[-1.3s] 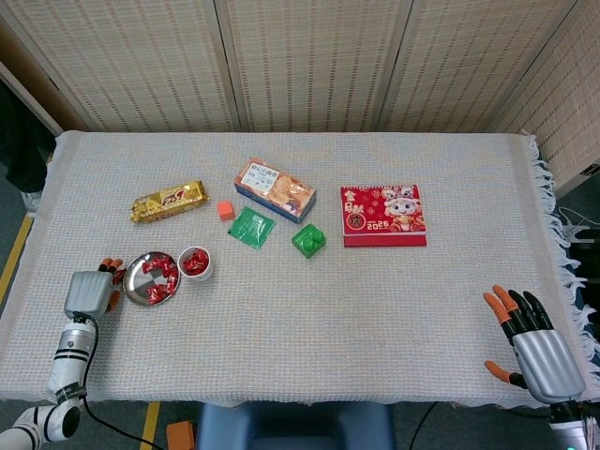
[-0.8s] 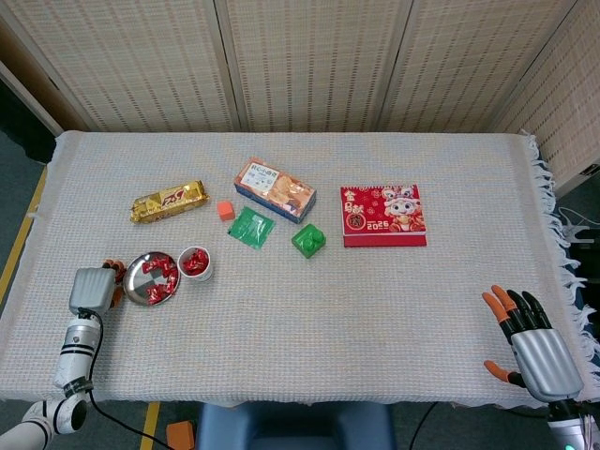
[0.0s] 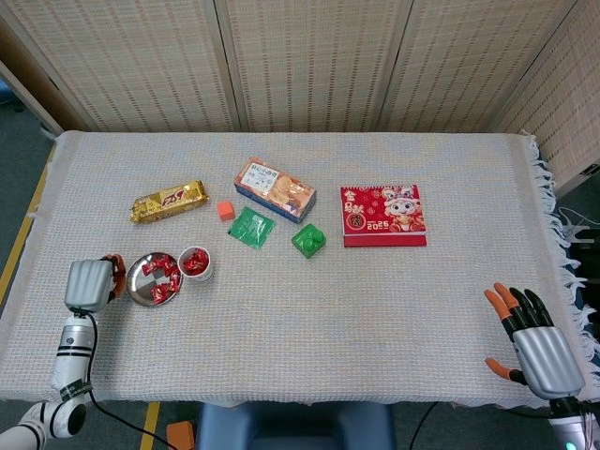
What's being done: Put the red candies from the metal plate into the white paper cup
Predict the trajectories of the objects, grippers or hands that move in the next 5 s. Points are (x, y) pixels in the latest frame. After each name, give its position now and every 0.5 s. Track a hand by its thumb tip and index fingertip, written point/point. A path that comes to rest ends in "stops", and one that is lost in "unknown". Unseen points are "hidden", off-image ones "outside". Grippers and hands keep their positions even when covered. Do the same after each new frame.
white paper cup: (195, 264) (195, 264) (195, 264) (195, 264) (197, 264) (206, 264) (220, 265) (230, 266) stops
red wrapped candy: (117, 275) (175, 251) (204, 257) (204, 257) (207, 257) (217, 258) (231, 258) (238, 261) stops
left robot hand: (122, 278)/(121, 269) (179, 255)/(181, 243) (198, 259)/(206, 236) (194, 273)/(206, 236) (192, 279)/(205, 240) (202, 277)/(212, 241) (216, 277)/(225, 241) (225, 281)/(235, 239) (192, 291)/(201, 253) (164, 296)/(170, 269) (164, 296)/(167, 276)

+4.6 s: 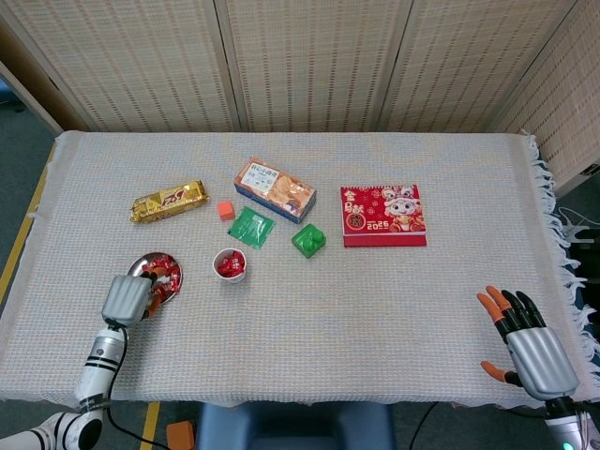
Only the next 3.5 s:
red wrapped candy: (173, 281) (172, 283) (169, 283) (171, 273) (199, 260) (229, 255) stops
left robot hand: (159, 296)/(164, 272) (166, 295)/(168, 277) (165, 295)/(167, 278) (164, 284)/(168, 267) (192, 271)/(197, 256) (223, 267)/(227, 252) (227, 270)/(230, 252) (226, 272)/(231, 252)
right robot hand: (482, 363)/(478, 295) (483, 362)/(480, 294) (484, 361)/(481, 293) (485, 360)/(482, 291) (486, 358)/(483, 290) stops

